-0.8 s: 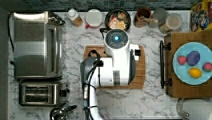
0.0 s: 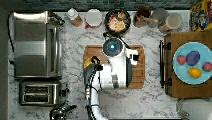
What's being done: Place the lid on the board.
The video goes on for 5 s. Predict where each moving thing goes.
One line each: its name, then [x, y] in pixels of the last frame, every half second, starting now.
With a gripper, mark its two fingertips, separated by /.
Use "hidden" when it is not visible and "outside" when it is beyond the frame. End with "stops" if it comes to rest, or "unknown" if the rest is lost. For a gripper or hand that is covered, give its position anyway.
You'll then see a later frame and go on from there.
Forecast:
gripper: [122, 65]/[120, 62] [129, 69]/[127, 67] [133, 74]/[131, 71] [136, 71]/[134, 68] [137, 74]/[131, 64] [136, 74]/[130, 62] [137, 74]/[130, 62] [136, 75]/[130, 63] [135, 75]/[128, 63] [136, 75]/[130, 63] [135, 74]/[128, 62]

